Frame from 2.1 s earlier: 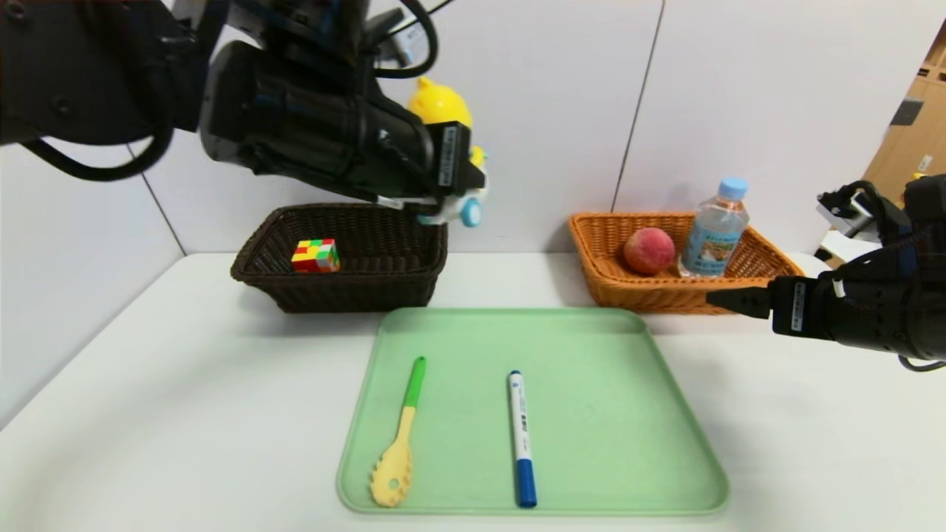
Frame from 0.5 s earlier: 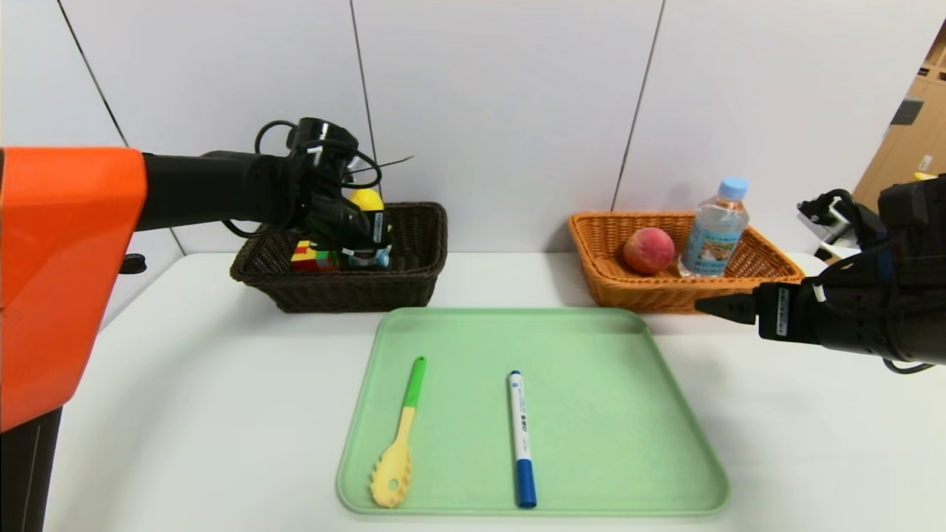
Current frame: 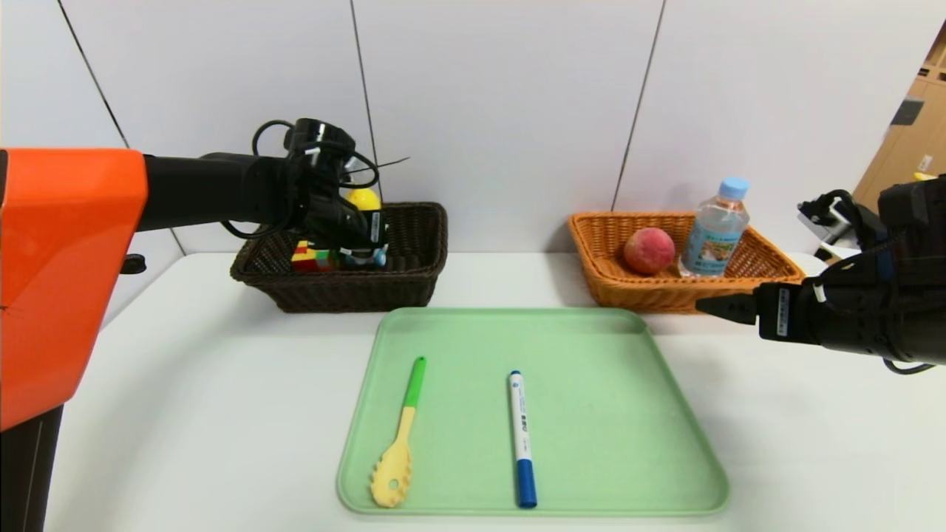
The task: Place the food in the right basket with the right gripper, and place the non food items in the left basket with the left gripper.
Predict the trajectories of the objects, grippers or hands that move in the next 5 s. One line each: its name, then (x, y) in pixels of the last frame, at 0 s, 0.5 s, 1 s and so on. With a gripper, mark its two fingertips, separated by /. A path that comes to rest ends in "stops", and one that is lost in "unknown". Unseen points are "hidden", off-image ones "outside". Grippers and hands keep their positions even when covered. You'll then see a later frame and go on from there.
pasta spoon with green handle: (399, 434) (399, 434) (399, 434) (399, 434) (399, 434) (399, 434) (399, 434) (400, 428) (417, 328) (433, 228) (382, 187)
robot's left gripper: (362, 240)/(384, 240) (351, 231)/(393, 230) (316, 266)/(389, 267) (334, 368)/(422, 366) (366, 384)/(449, 385) (375, 401)/(455, 400) (381, 412)/(461, 411) (400, 414)/(440, 414) (424, 400)/(428, 400) (481, 262)/(485, 261) (364, 156)/(367, 154)
robot's right gripper: (711, 309)/(784, 315) (711, 305)/(784, 311) (711, 307)/(784, 313) (709, 312)/(781, 318) (709, 324)/(782, 327) (708, 324)/(781, 327) (709, 327)/(783, 331) (714, 332)/(789, 335) stops

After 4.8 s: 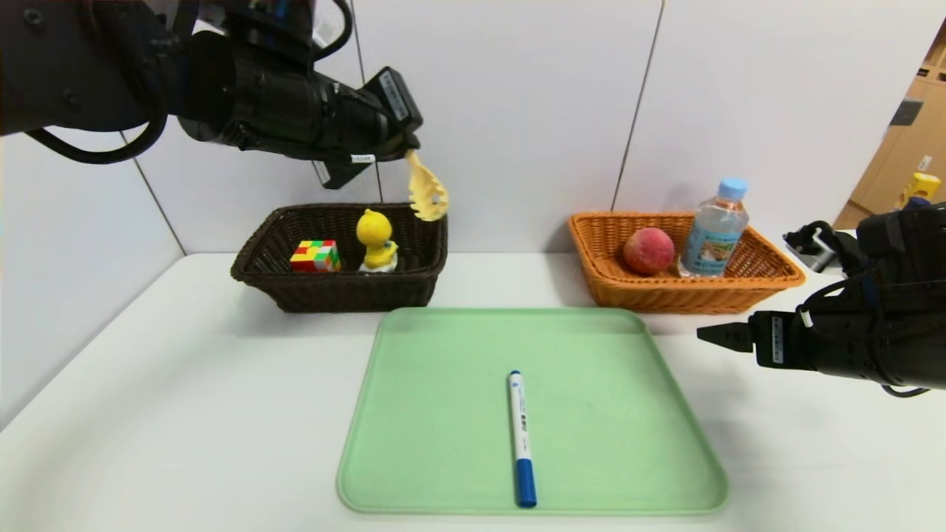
pasta spoon with green handle: (423, 176) (338, 204) (323, 231) (333, 242) (348, 241) (348, 241) hidden hidden hidden (347, 241) (347, 241)
robot's left gripper: (421, 150)/(424, 148) (310, 185)/(313, 182) (310, 215)/(312, 213) (308, 230)/(322, 218) (299, 203)/(335, 171) (390, 245)/(457, 206) (467, 320)/(553, 308) (472, 367)/(559, 372) (468, 388)/(553, 399) (477, 410)/(562, 421) (477, 413)/(558, 423)
robot's right gripper: (713, 337)/(787, 341) (713, 338)/(788, 341) (710, 339)/(785, 342) (708, 341)/(782, 343) (706, 342)/(780, 345) (698, 350)/(770, 351) (691, 323)/(763, 324) (701, 309)/(775, 303) (745, 327)/(829, 319) (744, 338)/(828, 330) (738, 342)/(821, 333)

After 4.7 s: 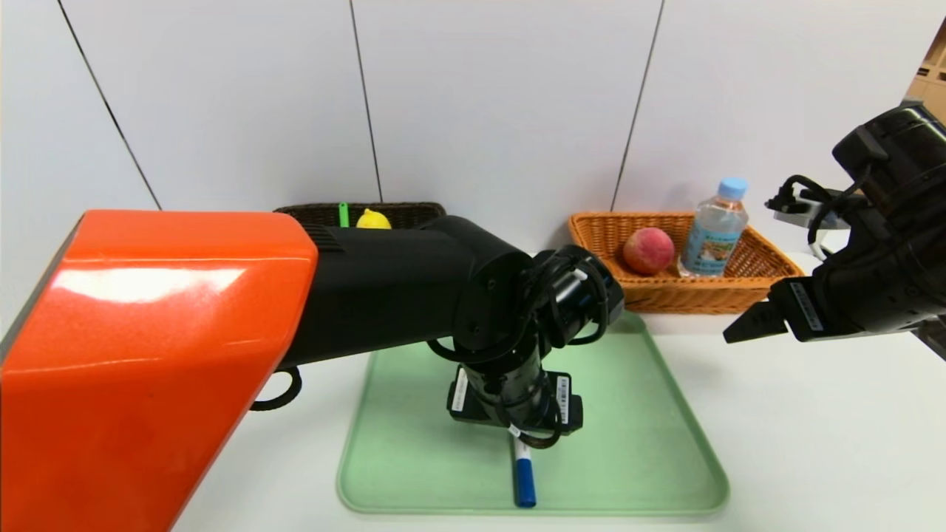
blue and white marker: (522, 439) (522, 439) (521, 436) (519, 432) (446, 343) (356, 232) hidden hidden hidden hidden hidden
robot's left gripper: (478, 413)/(560, 424) (476, 416)/(556, 427) (491, 424)/(537, 431) (515, 420)/(521, 421) (503, 223)/(509, 220) (330, 163)/(334, 158) (303, 207)/(306, 204) (296, 236)/(321, 211) (250, 175)/(300, 137) (43, 186)/(153, 189) outside
robot's right gripper: (742, 340)/(826, 331) (741, 346)/(823, 337) (741, 347)/(824, 338) (738, 350)/(820, 338) (734, 349)/(816, 338) (730, 351)/(811, 340) (722, 345)/(801, 335) (718, 347)/(797, 336) (721, 353)/(800, 342) (767, 334)/(857, 321) (901, 367)/outside

